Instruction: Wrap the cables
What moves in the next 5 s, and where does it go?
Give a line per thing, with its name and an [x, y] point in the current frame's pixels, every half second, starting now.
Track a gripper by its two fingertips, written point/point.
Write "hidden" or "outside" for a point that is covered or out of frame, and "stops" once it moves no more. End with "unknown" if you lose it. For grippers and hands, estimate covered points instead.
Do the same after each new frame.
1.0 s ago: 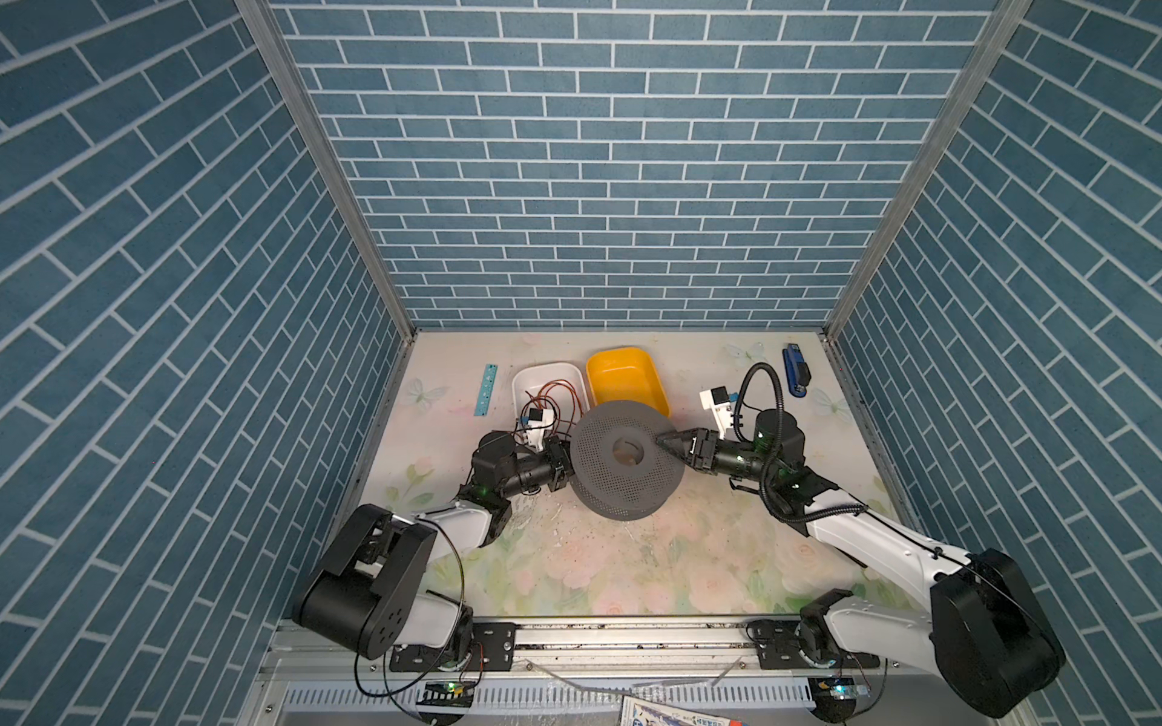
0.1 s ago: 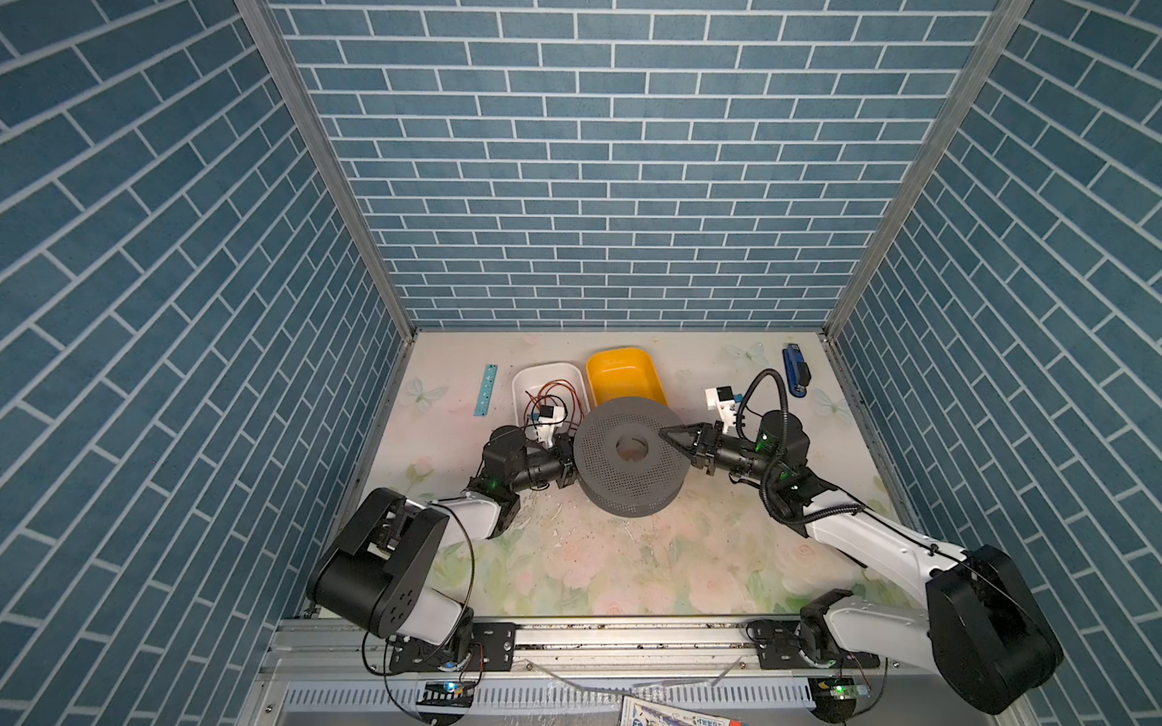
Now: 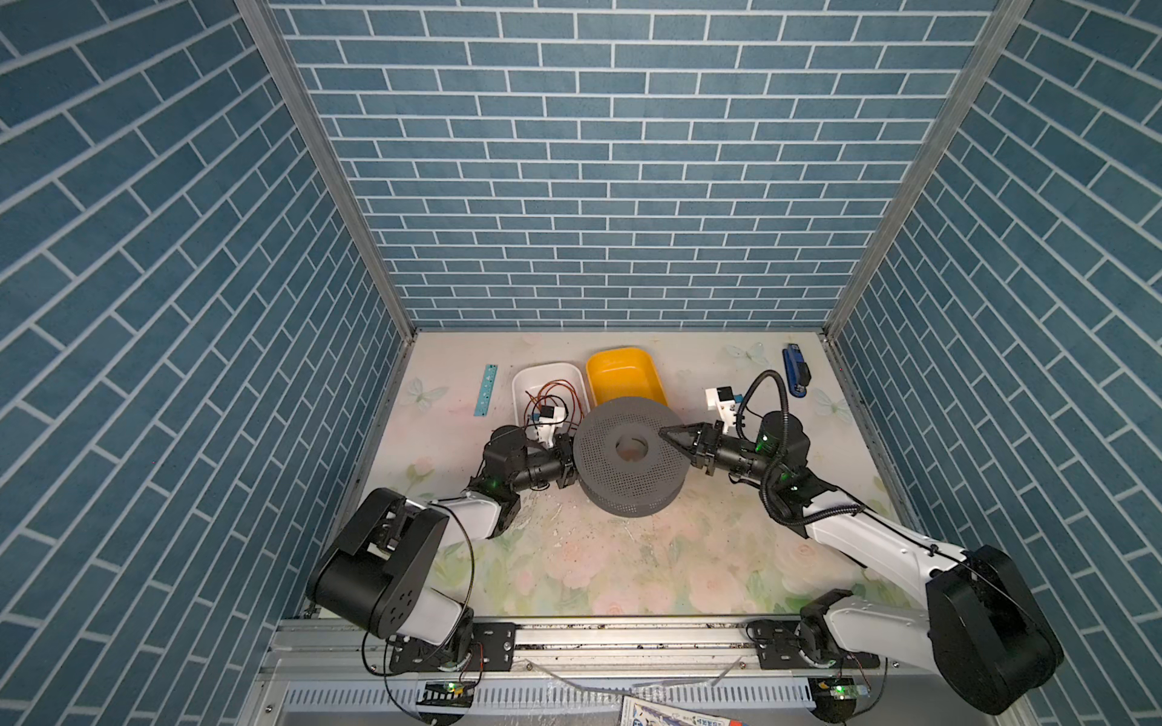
gray perforated cable spool: [630, 456] [639, 448] [647, 442] [649, 443] [650, 450] [653, 459] [658, 477] [659, 486] stops
robot's left gripper: [607, 450]/[608, 448] [609, 450]/[610, 447] [606, 453]/[608, 449] [605, 457]/[608, 450] [605, 460]/[608, 453] [605, 466]/[608, 459] [604, 480]/[608, 473] [599, 484]/[604, 478] stops
robot's right gripper: [662, 431]/[662, 433] [667, 429]/[667, 430] [676, 419]/[676, 420] [679, 420]/[679, 421] [681, 427]/[681, 428] [682, 436]/[682, 437] [686, 456]/[686, 457] [688, 466]/[688, 467] [684, 470]/[684, 470] stops

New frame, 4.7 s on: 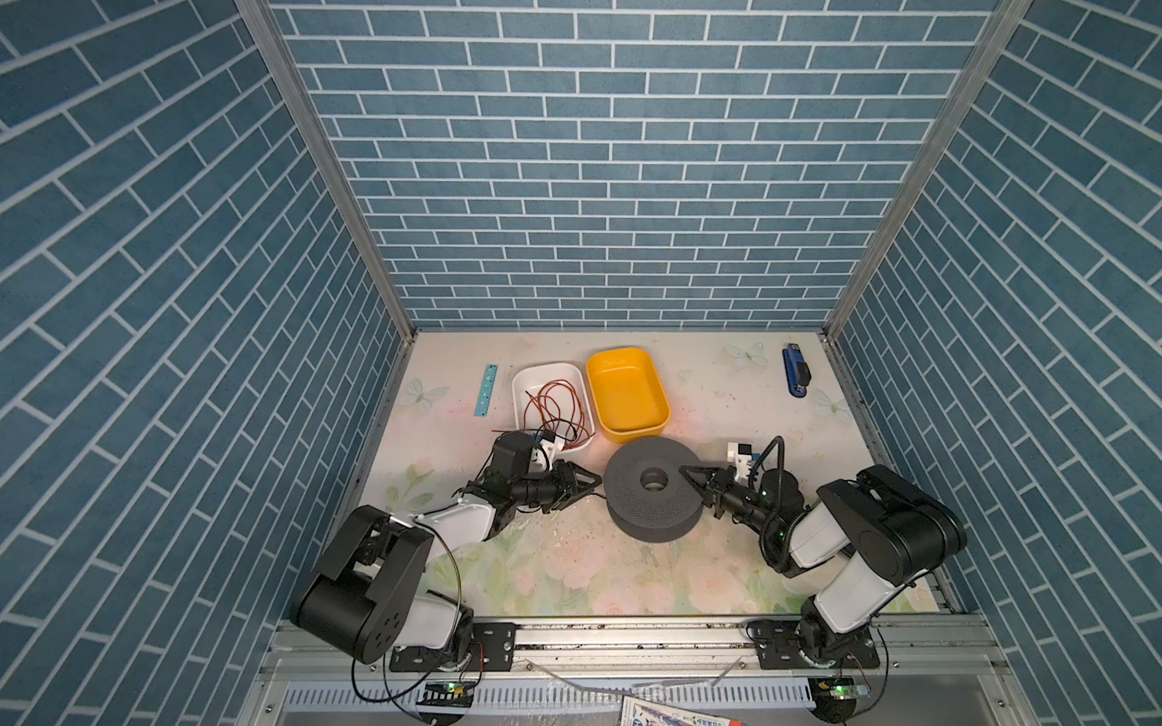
robot's left gripper: [594, 488]/[601, 481] [593, 487]/[601, 480] [589, 479]/[600, 470] [556, 430]/[589, 421] [495, 423]/[539, 421] [445, 437]/[491, 434] [450, 447]/[493, 445] [435, 439]/[481, 431] [432, 444]/[478, 435] [443, 441]/[490, 436] [441, 439]/[488, 434]
robot's right gripper: [682, 470]/[682, 471] [684, 470]/[685, 480] [698, 456]/[709, 479] [737, 440]/[774, 457] [752, 426]/[802, 430] [764, 425]/[815, 428] [771, 434]/[819, 440] [779, 429]/[827, 437] [790, 430]/[833, 440] [777, 424]/[819, 431] [770, 428]/[811, 433]

